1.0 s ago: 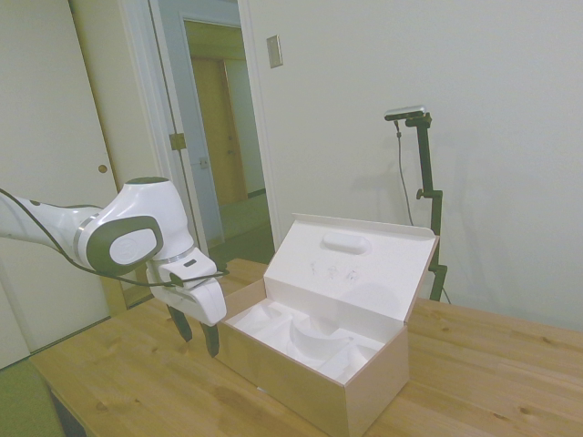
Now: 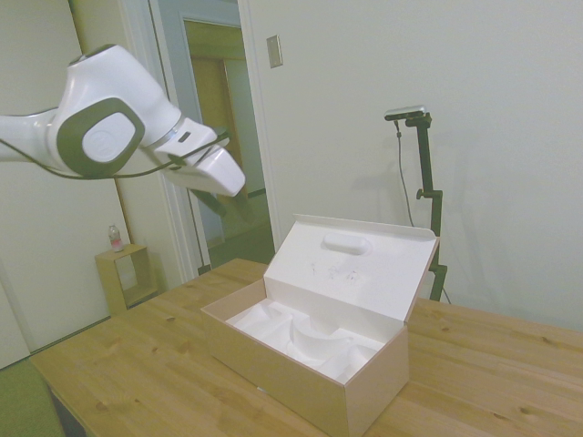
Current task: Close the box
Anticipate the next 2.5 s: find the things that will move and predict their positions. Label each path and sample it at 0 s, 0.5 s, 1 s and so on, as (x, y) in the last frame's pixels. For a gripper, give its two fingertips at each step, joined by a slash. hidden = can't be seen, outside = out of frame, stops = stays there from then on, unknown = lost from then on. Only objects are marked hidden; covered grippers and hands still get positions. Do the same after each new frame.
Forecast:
gripper: (248, 224)/(223, 217) (307, 186)/(280, 182) (353, 179)/(325, 175) (385, 207)/(358, 202) (404, 239)/(376, 232) (362, 236)/(335, 224)

